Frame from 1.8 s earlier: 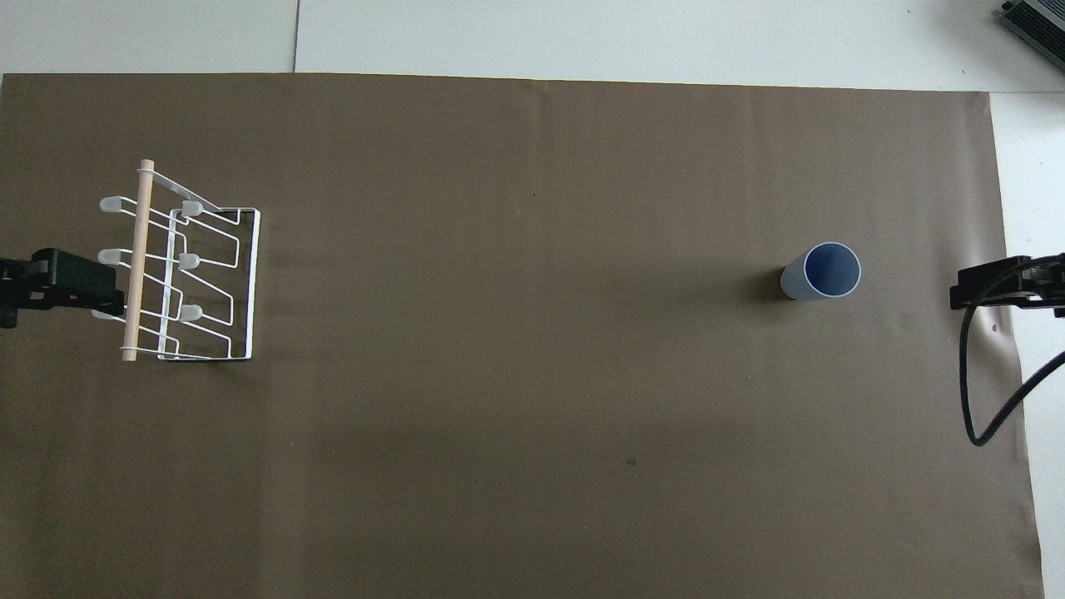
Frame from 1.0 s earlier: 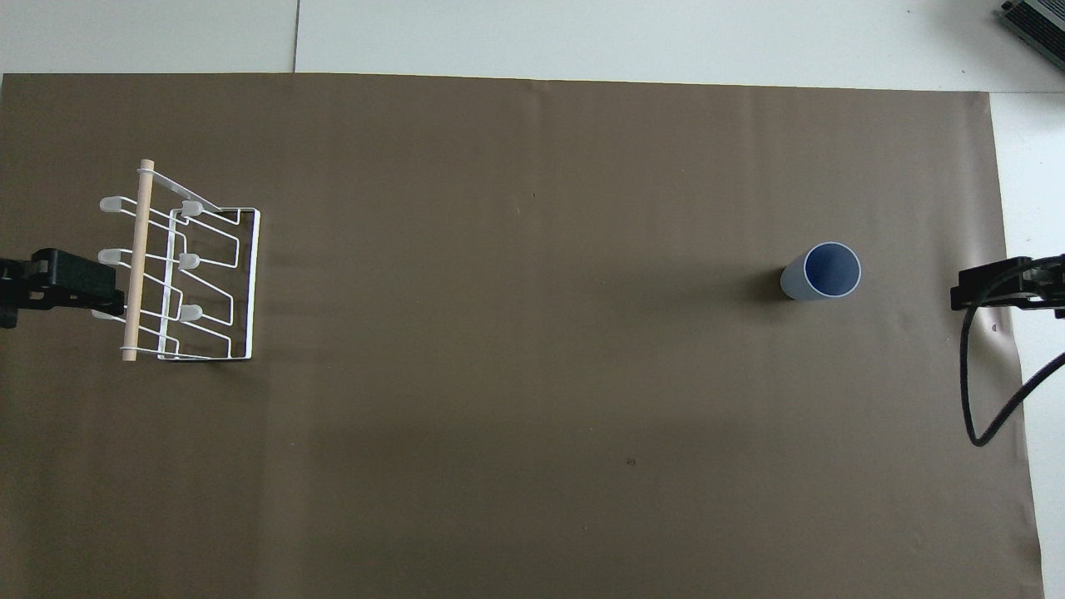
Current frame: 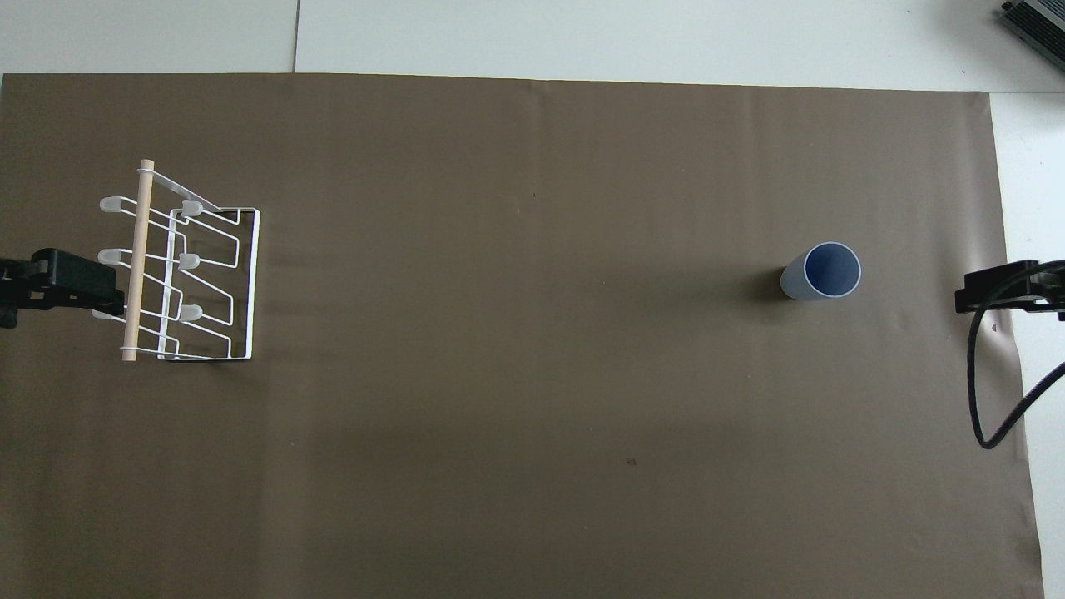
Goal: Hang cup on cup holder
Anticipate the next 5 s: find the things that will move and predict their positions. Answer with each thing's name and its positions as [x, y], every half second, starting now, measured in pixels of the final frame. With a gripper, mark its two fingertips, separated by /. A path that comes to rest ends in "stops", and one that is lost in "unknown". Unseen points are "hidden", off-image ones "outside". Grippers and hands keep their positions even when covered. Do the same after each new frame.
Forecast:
blue plastic cup: [822, 271] [822, 271] [822, 271] [822, 271] [822, 271] [822, 271] [822, 271] [822, 271] [822, 271] [812, 263] [788, 253]
robot's right gripper: [1060, 310]/[964, 302] [1059, 308]/[964, 304] [1053, 291]/[959, 290] [1033, 274]/[950, 281] [957, 247]/[887, 252] [909, 250]/[847, 255] [884, 249]/[826, 254] [872, 253]/[824, 258] [868, 252]/[828, 256] [836, 254]/[833, 254] [822, 249]/[819, 250]

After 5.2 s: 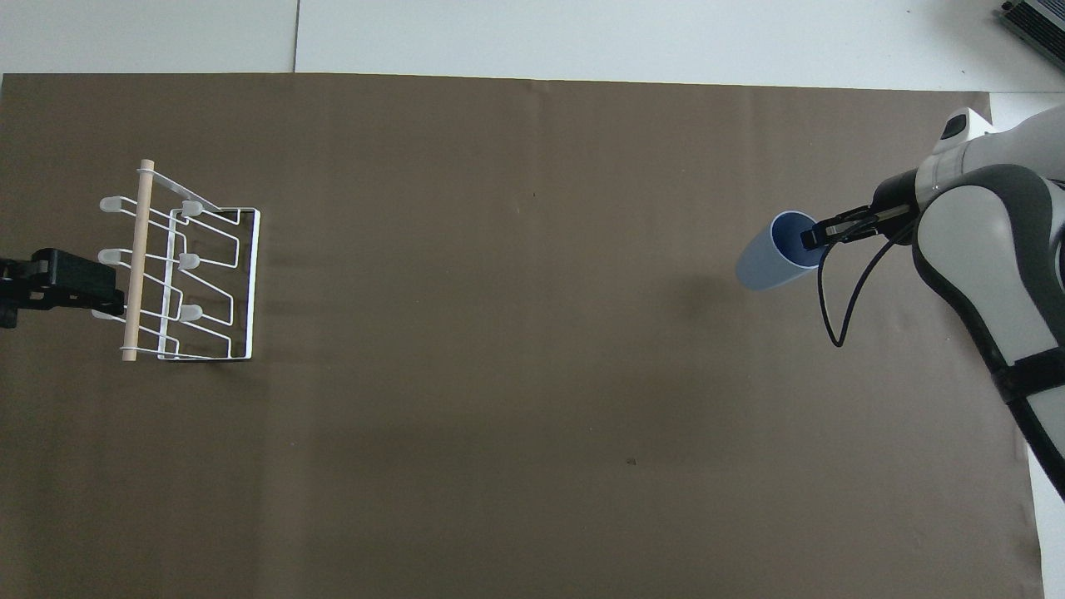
blue plastic cup: [780, 251] [749, 245] [704, 237] [670, 206] [630, 203] [563, 207] [542, 216] [532, 220] stops
robot's left gripper: [113, 302]/[13, 315] [113, 302]/[13, 315] [117, 303]/[17, 315] [168, 299]/[78, 324] [269, 240]/[209, 315] [356, 175]/[339, 283] [401, 154]/[420, 260] [444, 173]/[470, 267] [487, 190]/[513, 284] [497, 188]/[525, 272] [499, 195]/[523, 265]
robot's right gripper: [808, 240]/[805, 240] [773, 235]/[771, 235] [728, 230]/[727, 229] [696, 208]/[696, 206] [652, 221]/[652, 219] [582, 225]/[582, 223] [562, 240]/[562, 237] stops

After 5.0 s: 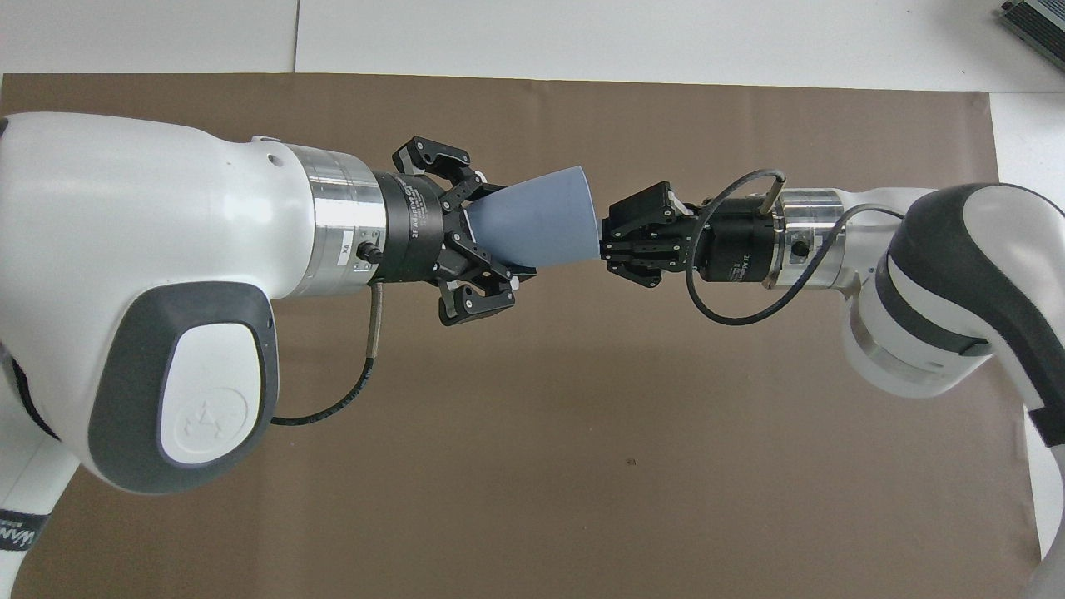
blue plastic cup: [531, 220] [531, 220] [520, 215] [497, 212] [451, 217] [378, 230] [277, 219] [220, 217] [177, 199] [172, 189] [181, 193]
robot's left gripper: [499, 195]/[523, 265] [499, 195]/[522, 265] [488, 189]/[512, 259] [468, 182]/[492, 252] [418, 183]/[431, 254] [352, 186]/[341, 255] [264, 169]/[234, 230] [208, 166]/[163, 214] [161, 152]/[112, 194] [168, 141]/[118, 176] [176, 147]/[125, 178]
robot's right gripper: [560, 240]/[559, 237] [559, 240]/[559, 238] [562, 252]/[560, 225] [588, 265]/[584, 213] [653, 261]/[627, 226] [728, 241]/[678, 226] [807, 226]/[739, 234] [911, 212]/[829, 223] [1003, 238]/[910, 238] [1043, 280]/[949, 263] [1043, 288]/[949, 272]

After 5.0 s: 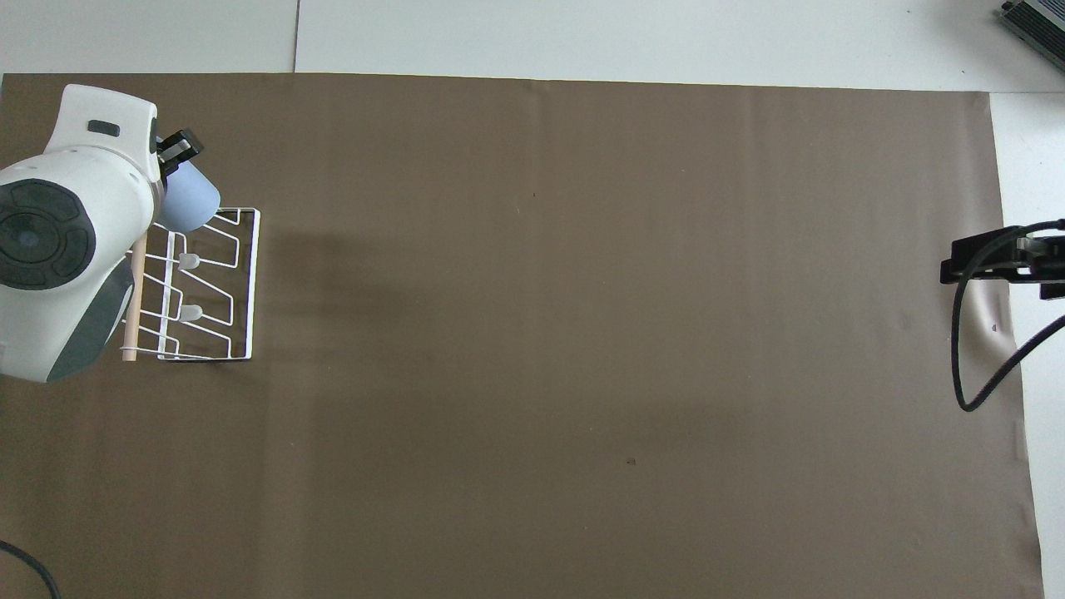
blue plastic cup: [181, 193] [194, 209] [203, 219] [217, 218] stops
robot's left gripper: [175, 148]/[125, 178] [189, 166]/[141, 195] [198, 176]/[150, 204] [205, 180]/[144, 216] [190, 172]/[125, 210] [197, 187]/[120, 223] [154, 215]/[51, 229] [137, 259]/[35, 262] [123, 271]/[23, 268] [110, 280]/[11, 279] [112, 288]/[12, 286]

